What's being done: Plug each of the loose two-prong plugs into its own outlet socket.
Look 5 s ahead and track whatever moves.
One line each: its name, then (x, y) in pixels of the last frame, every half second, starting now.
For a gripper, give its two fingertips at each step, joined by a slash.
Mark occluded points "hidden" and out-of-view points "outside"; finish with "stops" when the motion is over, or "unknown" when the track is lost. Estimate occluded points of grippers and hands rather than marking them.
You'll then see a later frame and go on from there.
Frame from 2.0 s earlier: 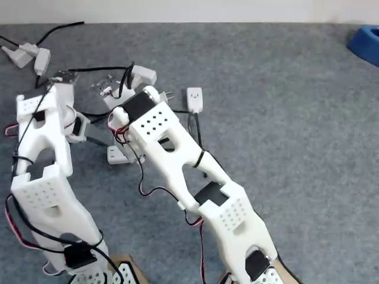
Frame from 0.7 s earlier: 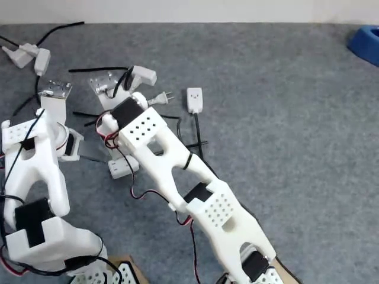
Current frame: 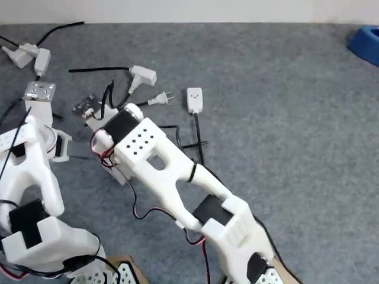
white two-prong plug with black cord: hidden hidden hidden (137, 127) (142, 157) (147, 163) (143, 152) (151, 152) (153, 160) (157, 162) (156, 162)
left gripper: (94, 159)/(41, 160) (96, 154)/(45, 155) (110, 135)/(49, 132) (119, 125)/(53, 121) (124, 129)/(57, 126) (133, 141)/(71, 132) (140, 153)/(83, 142) (142, 150)/(83, 138) (148, 148)/(89, 133) (154, 151)/(92, 135) (144, 146)/(83, 133)
right gripper: (123, 168)/(130, 161) (126, 157)/(133, 150) (138, 137)/(145, 130) (143, 139)/(150, 131) (143, 165)/(150, 158) (148, 170)/(154, 163) (144, 161)/(151, 154) (151, 161)/(158, 154) (151, 168)/(158, 161) (155, 171)/(162, 164) (157, 172)/(164, 164)

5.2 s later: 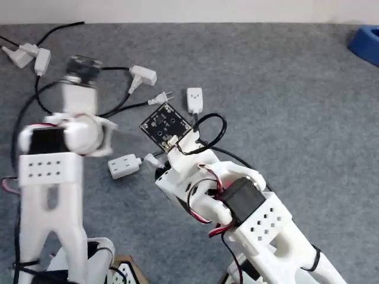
white three-outlet socket with black cord: (124, 166) (124, 166) (124, 166) (124, 166) (124, 166) (124, 166) (124, 166) (124, 166) (124, 166) (122, 169) (121, 183)
white two-prong plug with black cord: (155, 162) hidden hidden hidden hidden hidden (130, 92) (136, 119) (146, 163) (150, 168) (150, 168)
left gripper: (136, 141)/(77, 131) (85, 135)/(31, 149) (79, 146)/(30, 165) (74, 154)/(29, 175) (70, 155)/(25, 177) (68, 157)/(23, 179) (88, 152)/(34, 160) (109, 151)/(54, 149) (125, 155)/(77, 152) (126, 162)/(90, 155) (123, 177)/(94, 169)
right gripper: (157, 172)/(164, 164) (136, 148)/(143, 141) (129, 155)/(136, 148) (126, 162)/(133, 155) (125, 164)/(132, 157) (126, 164)/(133, 157) (132, 126)/(139, 119) (139, 130)/(146, 123) (149, 170)/(155, 164) (152, 176)/(159, 170) (152, 177)/(159, 170)

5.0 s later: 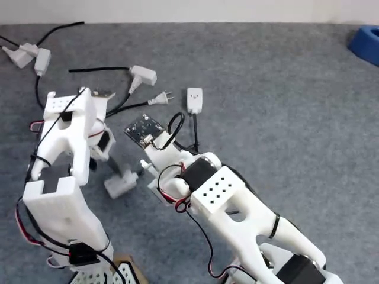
white three-outlet socket with black cord: (121, 183) (126, 199) stops
white two-prong plug with black cord: (150, 168) (147, 177) (140, 183) (132, 172) (130, 164) (129, 164) (130, 171) (130, 180) (134, 170) hidden hidden
left gripper: (123, 177)/(94, 169) (115, 176)/(83, 169) (101, 155)/(62, 150) (105, 156)/(65, 151) (111, 162)/(72, 155) (120, 167)/(79, 159) (121, 167)/(79, 159) (124, 178)/(83, 173) (124, 183)/(84, 177) (80, 176)/(41, 180) (35, 190)/(7, 205)
right gripper: (152, 177)/(159, 170) (150, 185)/(156, 179) (142, 192)/(149, 185) (134, 180)/(141, 174) (133, 174)/(139, 167) (132, 174)/(139, 168) (132, 180)/(139, 173) (133, 189)/(139, 183) (135, 179)/(142, 172) (145, 177)/(151, 170) (137, 175)/(143, 168)

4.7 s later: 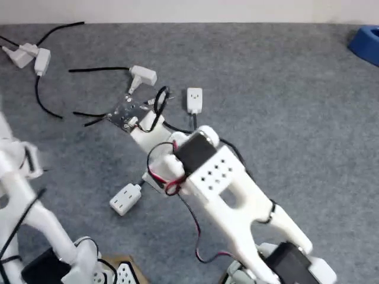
left gripper: (50, 170)/(12, 180) (25, 204)/(3, 222) (25, 210)/(3, 226) (26, 212)/(4, 228) (26, 212)/(4, 228) (26, 212)/(4, 228) (26, 212)/(4, 228) (26, 212)/(4, 228) (25, 213)/(3, 228) (24, 215)/(2, 230) (24, 215)/(2, 231)
right gripper: (152, 176)/(158, 169) (127, 174)/(133, 167) (124, 180)/(131, 174) (120, 189)/(127, 183) (121, 192)/(128, 186) (120, 197)/(126, 190) (122, 199)/(128, 192) (125, 199)/(131, 192) (124, 199)/(131, 193) (122, 200)/(128, 193) (120, 198)/(126, 191)

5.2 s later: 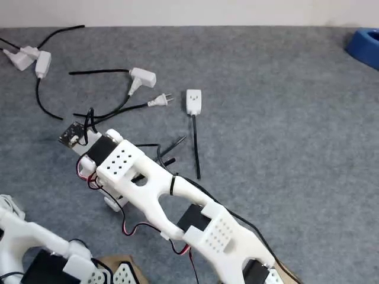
left gripper: (24, 215)/(2, 231) (24, 215)/(2, 231) (24, 215)/(2, 231) (29, 216)/(5, 229) (54, 216)/(23, 223) (79, 216)/(41, 217) (116, 204)/(77, 201) (125, 200)/(99, 195) (122, 198)/(100, 192) (117, 194)/(93, 189) (115, 190)/(89, 186)
right gripper: (118, 197)/(125, 191) (118, 197)/(125, 191) (119, 199)/(125, 193) (132, 209)/(139, 202) (148, 206)/(155, 199) (164, 204)/(171, 196) (184, 205)/(196, 193) (197, 201)/(212, 190) stops

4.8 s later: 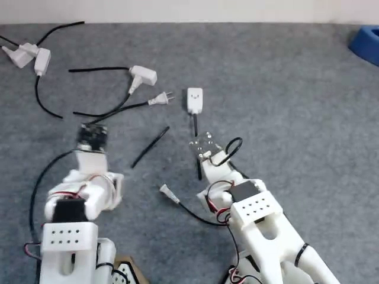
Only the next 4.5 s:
white three-outlet socket with black cord: (113, 193) (113, 193) (113, 193) (111, 193) (110, 193) (110, 193) (110, 194) (113, 194) (119, 196) (123, 199)
left gripper: (115, 193)/(90, 189) (116, 186)/(89, 182) (119, 185)/(90, 179) (123, 194)/(95, 184) (124, 196)/(96, 184) (107, 188)/(83, 177) (95, 189)/(72, 177) (106, 201)/(81, 186) (121, 204)/(98, 191) (130, 208)/(107, 193)

